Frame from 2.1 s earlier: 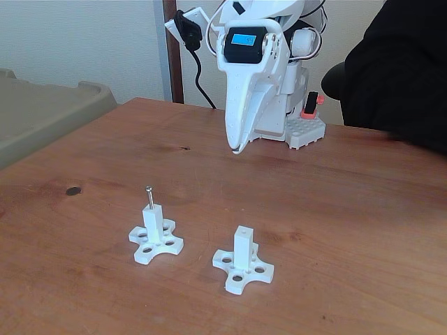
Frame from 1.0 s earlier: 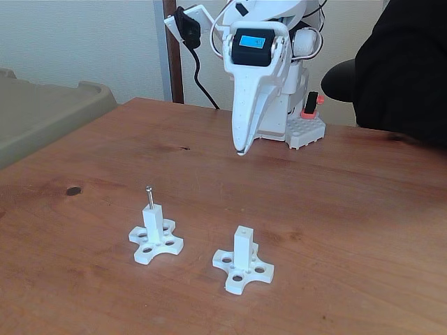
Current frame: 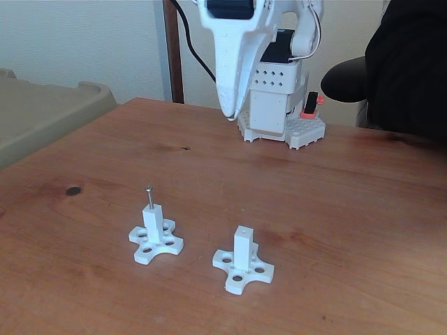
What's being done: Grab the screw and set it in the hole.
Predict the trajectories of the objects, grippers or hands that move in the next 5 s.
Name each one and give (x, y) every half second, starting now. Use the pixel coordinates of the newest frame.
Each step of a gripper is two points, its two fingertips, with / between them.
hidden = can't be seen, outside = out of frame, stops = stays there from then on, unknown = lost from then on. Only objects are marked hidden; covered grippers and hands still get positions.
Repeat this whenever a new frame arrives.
gripper: (228, 117)/(228, 117) (196, 126)/(193, 126) (166, 135)/(156, 135) (161, 142)/(148, 145) (161, 163)/(145, 169) (160, 173)/(142, 181) (151, 180)/(132, 188) (151, 183)/(132, 192) (158, 183)/(140, 193) (159, 188)/(140, 198) (157, 196)/(139, 206)

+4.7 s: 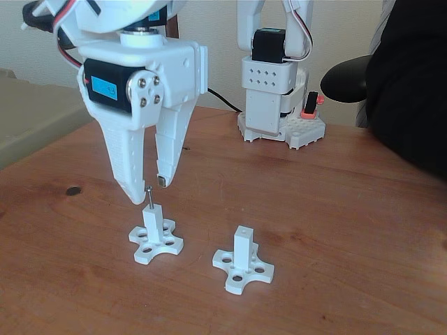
gripper: (160, 191)/(142, 202) (157, 197)/(139, 208) (157, 197)/(139, 208) (155, 199)/(137, 209) (154, 203)/(139, 211) (149, 202)/(137, 208) (148, 201)/(136, 208) (152, 201)/(142, 207) (153, 200)/(145, 205) (154, 201)/(147, 205) (152, 202)/(149, 203)

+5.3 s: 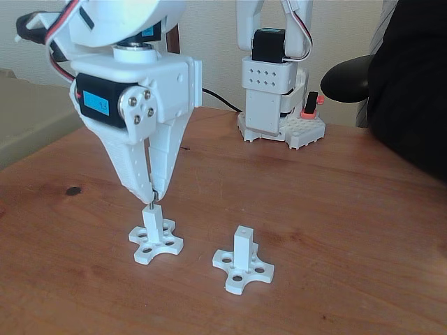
silver screw: (151, 198) (150, 198) (140, 196) (145, 193) (172, 188) (209, 187) (228, 199) (234, 198) (237, 205) (247, 213) (246, 215)
gripper: (151, 204)/(149, 205) (147, 206)/(145, 207) (143, 206)/(142, 207) (124, 190)/(122, 191) (148, 191)/(146, 192) (211, 186)/(209, 187) (229, 203)/(228, 204) (236, 200)/(235, 202) (242, 207)/(241, 209) (250, 216)/(250, 217) (249, 217)/(249, 219)

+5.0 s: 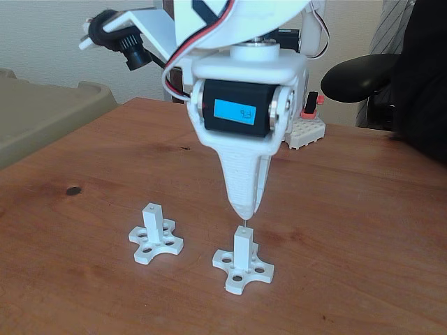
silver screw: (246, 215) (245, 218) (243, 220) (239, 221) (240, 220) (241, 219) (245, 219) (247, 221) (246, 221) (243, 218) (243, 218)
gripper: (250, 217)/(249, 219) (249, 220)/(249, 222) (249, 222)/(248, 223) (242, 226)/(241, 227) (245, 225)/(244, 227) (246, 222)/(245, 224) (251, 223)/(250, 224) (251, 226)/(250, 227) (251, 225)/(250, 227) (245, 224)/(244, 226) (246, 222)/(245, 223)

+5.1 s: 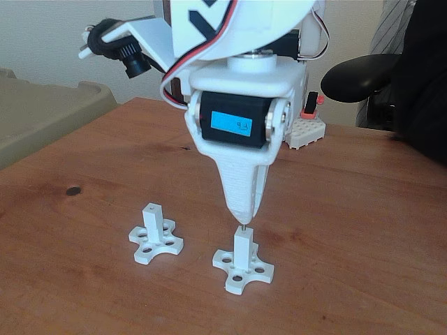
gripper: (248, 222)/(247, 223) (248, 222)/(247, 223) (247, 226)/(246, 227) (247, 224)/(246, 225) (248, 226)/(247, 227) (249, 232)/(245, 241) (247, 215)/(231, 246) (216, 179)/(199, 195) (222, 144)/(222, 144) (231, 158)/(231, 158) (227, 146)/(227, 146)

